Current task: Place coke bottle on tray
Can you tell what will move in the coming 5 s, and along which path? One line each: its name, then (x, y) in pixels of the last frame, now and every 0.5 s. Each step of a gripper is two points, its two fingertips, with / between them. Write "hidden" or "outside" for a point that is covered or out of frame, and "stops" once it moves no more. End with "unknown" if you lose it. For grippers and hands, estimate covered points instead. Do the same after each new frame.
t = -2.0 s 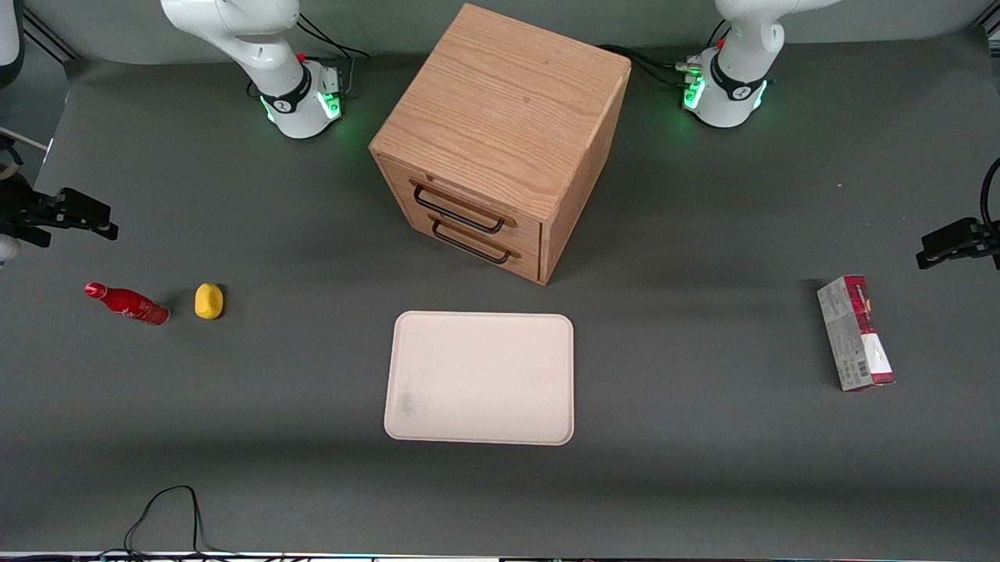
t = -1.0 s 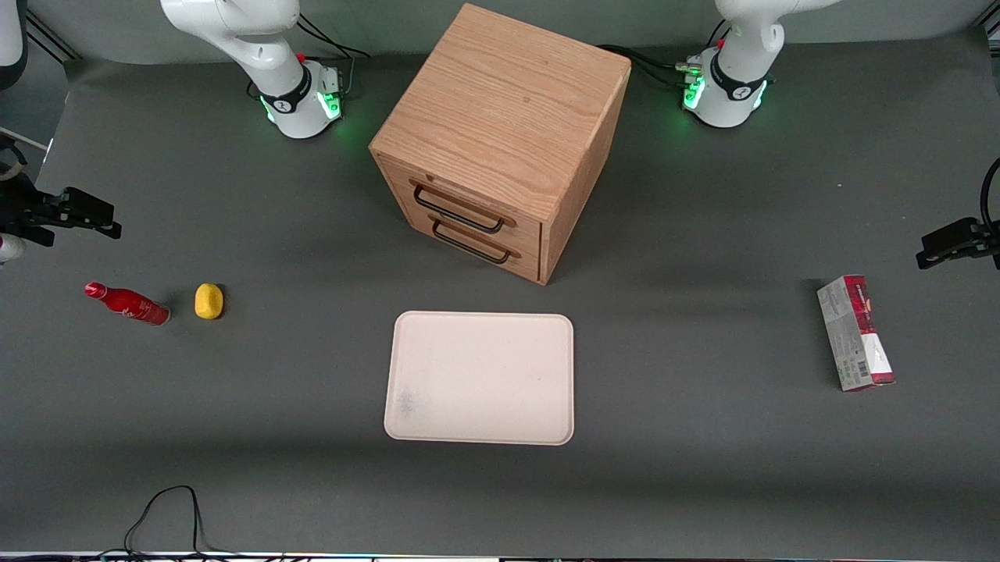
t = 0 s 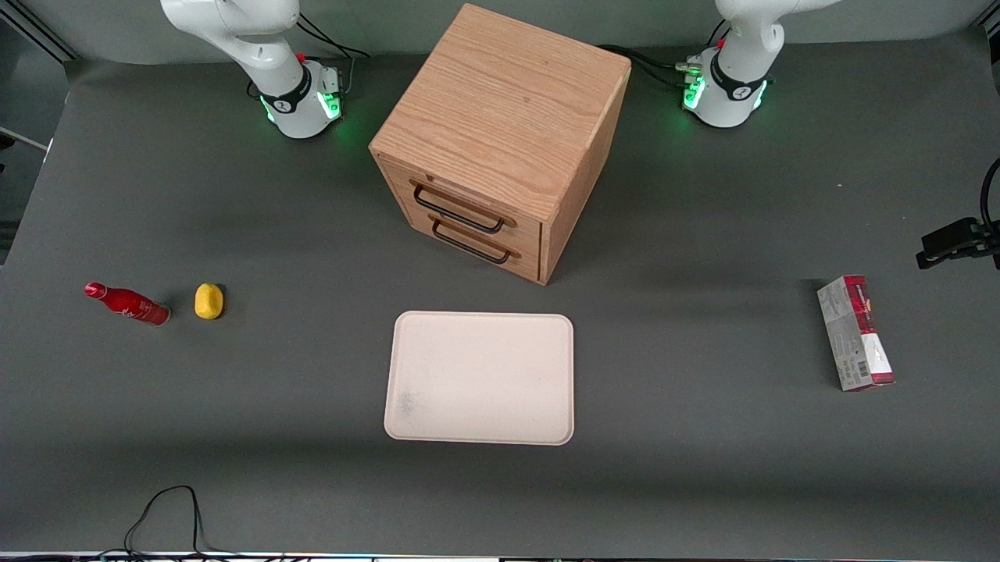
red coke bottle: (131, 304) (131, 304) (131, 304) (131, 304) (131, 304) (131, 304) (131, 304) (130, 304) (106, 298) (45, 279) (32, 273)
gripper: outside outside outside/(47, 242) (44, 282)/(91, 272) (64, 298)/(109, 289) (81, 296)/(124, 288) (93, 298)/(122, 292) (101, 299)/(115, 296) (78, 294)/(93, 290) outside outside

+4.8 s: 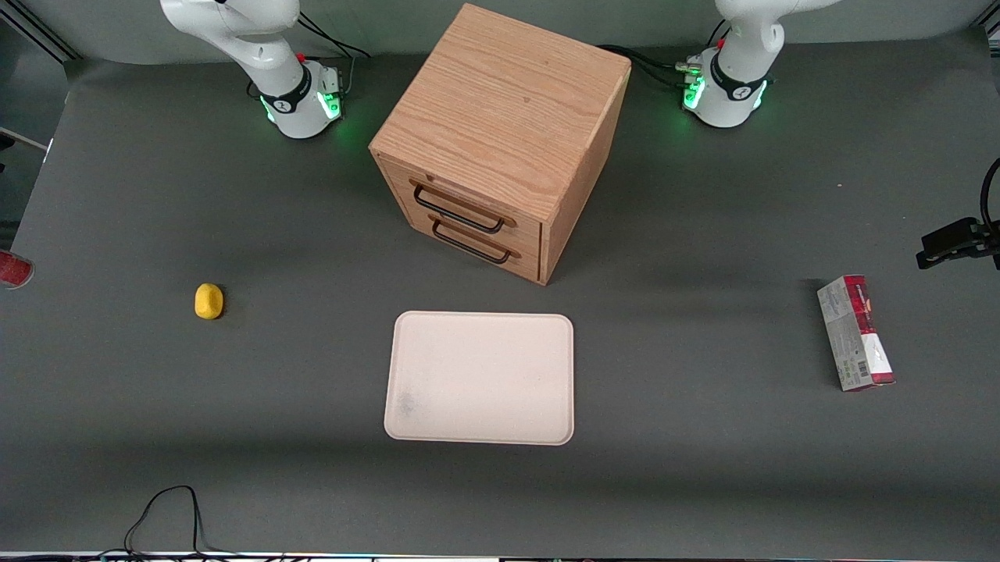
red coke bottle: (2, 265) (103, 290) (241, 308) (340, 319) (377, 350) (399, 380) (405, 387) stops
gripper: outside (13, 284)/(37, 272) (220, 299)/(241, 285) (326, 310)/(344, 296) (359, 350)/(375, 337) (384, 385)/(398, 374) (389, 389)/(402, 378) (376, 400)/(413, 370) (352, 379)/(396, 344) (287, 302)/(342, 268) (202, 269)/(262, 244)

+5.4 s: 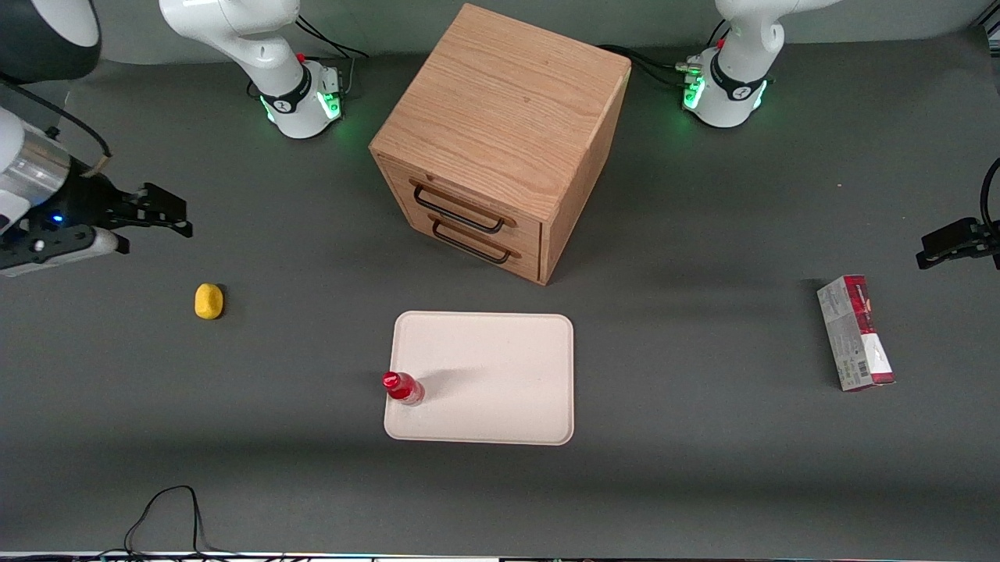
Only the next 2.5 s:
gripper: (133, 248)/(191, 233) (79, 238)/(139, 229) (72, 238)/(131, 236) (65, 243)/(126, 241) stops

